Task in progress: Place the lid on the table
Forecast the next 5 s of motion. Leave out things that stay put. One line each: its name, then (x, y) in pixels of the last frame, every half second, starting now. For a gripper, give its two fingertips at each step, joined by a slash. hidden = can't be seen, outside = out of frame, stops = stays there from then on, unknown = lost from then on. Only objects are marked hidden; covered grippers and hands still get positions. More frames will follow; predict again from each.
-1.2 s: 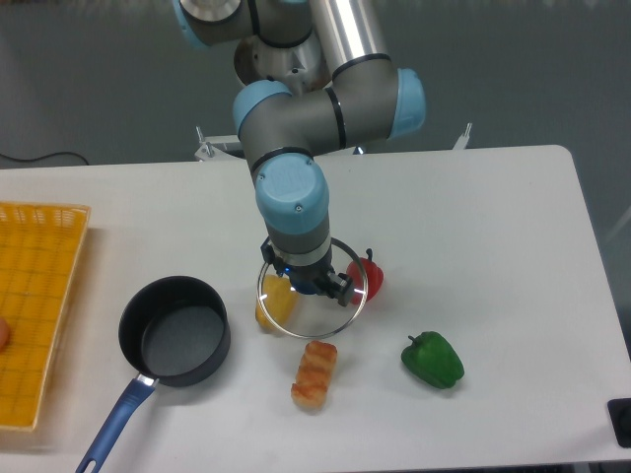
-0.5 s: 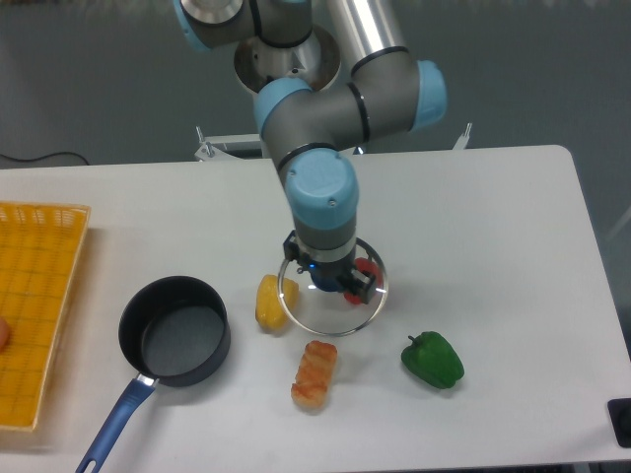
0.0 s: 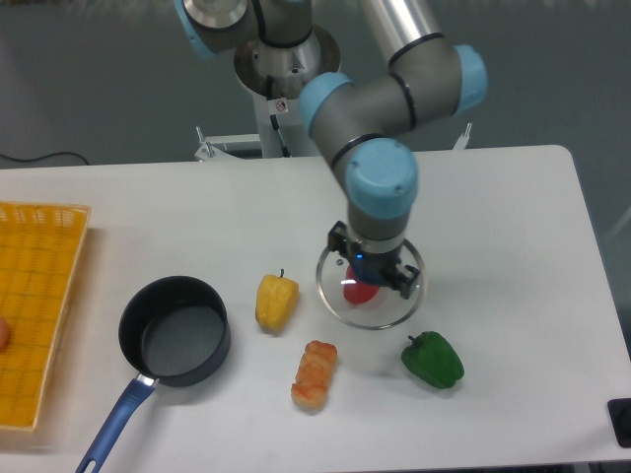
glass lid with blue knob: (371, 282) (407, 280) (439, 280) (459, 282) (472, 282) (476, 285) (477, 290) (477, 296) (476, 299) stops
gripper: (380, 284)/(360, 271) (425, 273)/(406, 259) (448, 283)/(429, 269) (468, 288)/(450, 273) (482, 285)/(465, 271) (484, 287)/(467, 272) (485, 293)/(468, 278) (485, 299)/(468, 285) (484, 302)/(468, 288) stops

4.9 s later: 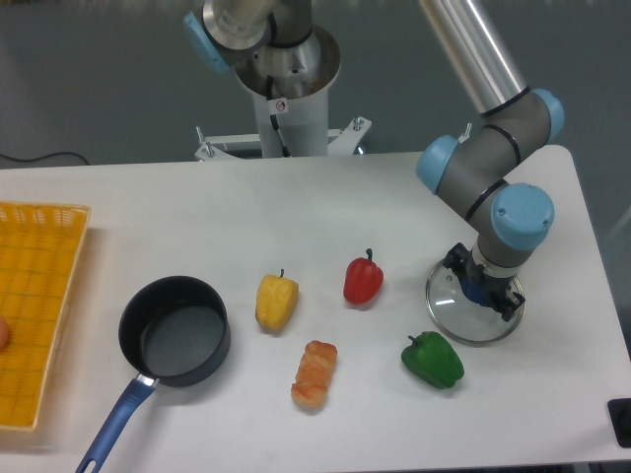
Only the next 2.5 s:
gripper: (482, 304)/(466, 289) (482, 304)/(465, 289) (483, 305)/(464, 287) (485, 307)/(462, 285) (495, 311)/(457, 277) (506, 303)/(466, 269)

